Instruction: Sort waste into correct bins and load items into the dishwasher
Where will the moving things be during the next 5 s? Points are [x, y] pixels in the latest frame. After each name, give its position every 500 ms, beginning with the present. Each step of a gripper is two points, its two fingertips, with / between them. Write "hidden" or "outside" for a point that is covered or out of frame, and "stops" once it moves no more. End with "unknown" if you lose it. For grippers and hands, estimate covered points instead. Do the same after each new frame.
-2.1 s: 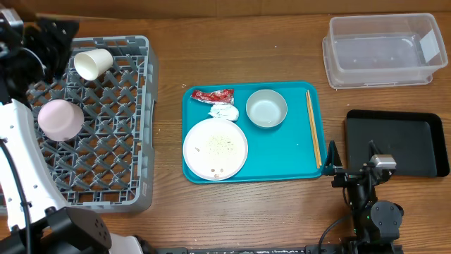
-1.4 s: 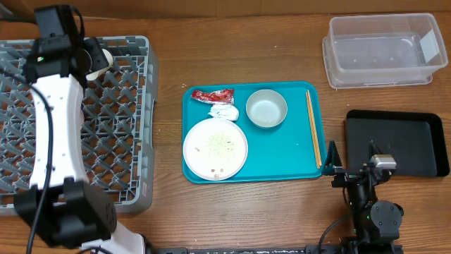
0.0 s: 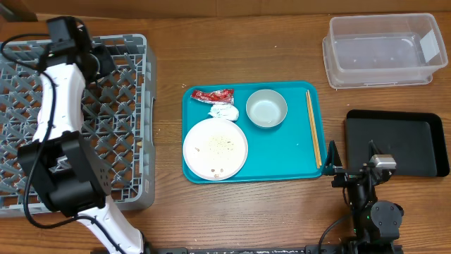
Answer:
white cup: hidden [70, 48] [72, 56] [75, 59] [76, 55] [77, 55] [83, 55] [73, 61] [71, 65] [70, 71] [71, 74]
robot's left gripper: [104, 64]/[104, 64] [75, 46]/[75, 46] [76, 64]/[76, 64] [74, 58]/[74, 58] [77, 54]/[78, 54] [78, 55]/[78, 55] [88, 54]/[88, 54] [74, 62]/[76, 60] [66, 65]/[62, 57] [26, 91]/[9, 79] [21, 73]/[6, 61]

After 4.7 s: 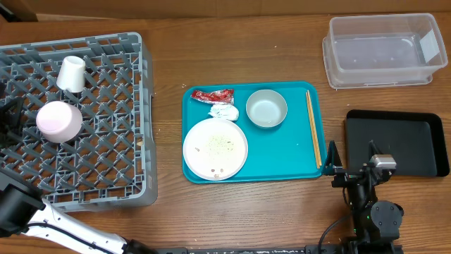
robot's left gripper: [23, 94]/[4, 81] [25, 36]/[19, 28] outside [79, 20]/[119, 20] [98, 23]/[98, 23] [91, 44]/[91, 44] [75, 58]/[75, 58] [66, 65]/[66, 65] [53, 70]/[57, 68] [99, 60]/[122, 44] [136, 92]/[169, 80]

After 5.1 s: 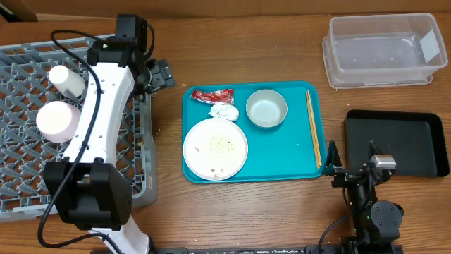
white cup: [67, 81] [67, 81] [68, 82] [75, 78] [82, 73] [86, 69] stops
pink bowl: [59, 121] [59, 121] [62, 122] [67, 118] [71, 112] [74, 108] stops
grey dish rack: [67, 125] [67, 125] [70, 127] [74, 123] [78, 117] [80, 114] stops
robot's left gripper: [131, 95]/[164, 82] [134, 111]/[162, 98] [147, 110]/[152, 109] [152, 113]/[153, 113] [156, 111]/[157, 111] [159, 110]/[160, 110] [159, 106]/[161, 105] [156, 106]/[176, 105] [188, 88]/[213, 83] [248, 95]/[274, 104] [270, 103]/[292, 115]

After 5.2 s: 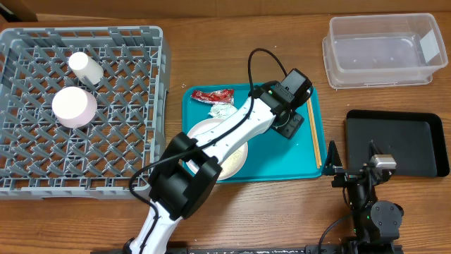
grey bowl: hidden hidden [243, 96] [132, 87] [112, 102] [93, 116] [73, 130] [72, 130] [70, 129] [70, 130] [71, 137]
robot's left gripper: [276, 115]/[294, 126] [284, 124]/[284, 124] [259, 91]/[259, 91] [138, 85]/[139, 85] [78, 108]/[78, 108] [80, 119]/[80, 119] [63, 129]/[63, 129] [62, 131]/[58, 129] [69, 136]/[50, 125] [77, 143]/[54, 130] [81, 161]/[60, 146]

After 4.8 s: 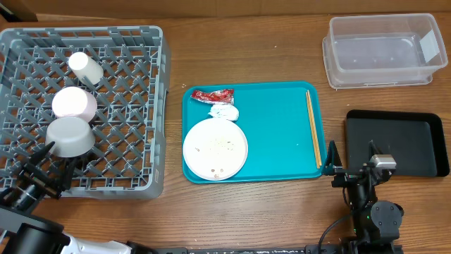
white cup: [86, 68] [84, 69] [82, 70] [82, 70] [82, 70] [82, 70] [82, 70] [82, 70] [82, 70] [81, 70] [76, 70]
grey bowl: [70, 137] [72, 137] [73, 138] [73, 138] [73, 138] [73, 138] [73, 138] [73, 138] [73, 138] [75, 138] [83, 138]
robot's left gripper: [78, 159]/[57, 143] [82, 162]/[63, 148] [62, 153]/[44, 140] [36, 129]/[35, 128] [92, 115]/[92, 115] [69, 135]/[69, 135] [72, 138]/[72, 138] [87, 138]/[87, 138] [50, 152]/[50, 152] [46, 147]/[46, 146] [59, 150]/[59, 150]

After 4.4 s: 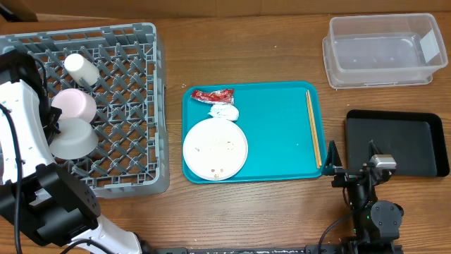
white cup: [82, 70] [77, 70] [72, 71] [68, 71] [70, 71] [73, 70] [75, 70] [77, 70] [77, 70] [73, 71] [70, 72]
grey bowl: [73, 138] [81, 138] [89, 137] [97, 137] [96, 138] [93, 141] [91, 142] [91, 143] [92, 143] [95, 141] [99, 139]
white plate with crumbs: [215, 149] [218, 150] [222, 151] [225, 152] stops
wooden chopsticks: [314, 129] [315, 127] [316, 124] [318, 121] stops
robot's left gripper: [44, 146]/[44, 146] [56, 150]/[56, 150] [76, 141]/[76, 141] [82, 135]/[82, 135] [91, 131]/[91, 131] [89, 139]/[89, 139] [65, 145]/[65, 145] [64, 159]/[64, 159] [68, 151]/[68, 150] [71, 152]/[71, 152] [75, 141]/[75, 141]

